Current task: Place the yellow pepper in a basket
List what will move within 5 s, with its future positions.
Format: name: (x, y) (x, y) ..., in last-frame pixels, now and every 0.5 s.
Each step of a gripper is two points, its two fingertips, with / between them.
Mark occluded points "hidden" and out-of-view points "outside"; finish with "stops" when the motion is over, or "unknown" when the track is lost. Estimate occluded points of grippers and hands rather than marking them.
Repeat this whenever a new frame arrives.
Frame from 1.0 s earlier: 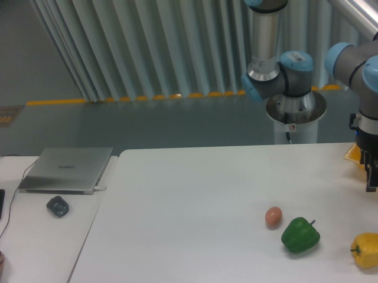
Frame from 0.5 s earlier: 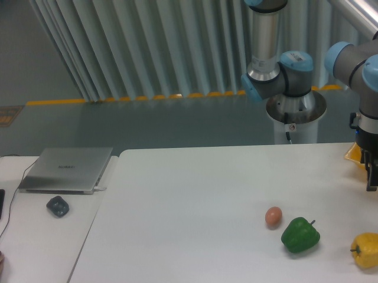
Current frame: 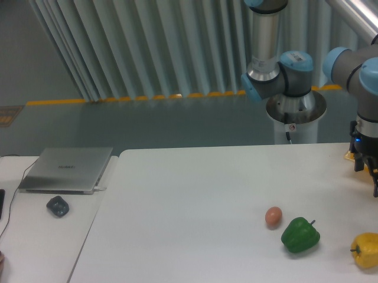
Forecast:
yellow bell pepper: (367, 250) (367, 250) (367, 250) (367, 250) (366, 250) (366, 251) (362, 228) (357, 202) hidden hidden hidden
gripper: (371, 193)/(352, 170) (374, 217)/(354, 193) (374, 233)/(352, 209) (377, 245)/(355, 220) outside/(356, 226) outside/(357, 233) (375, 261)/(358, 241) (366, 229)/(353, 215) (375, 168)/(363, 155) outside outside

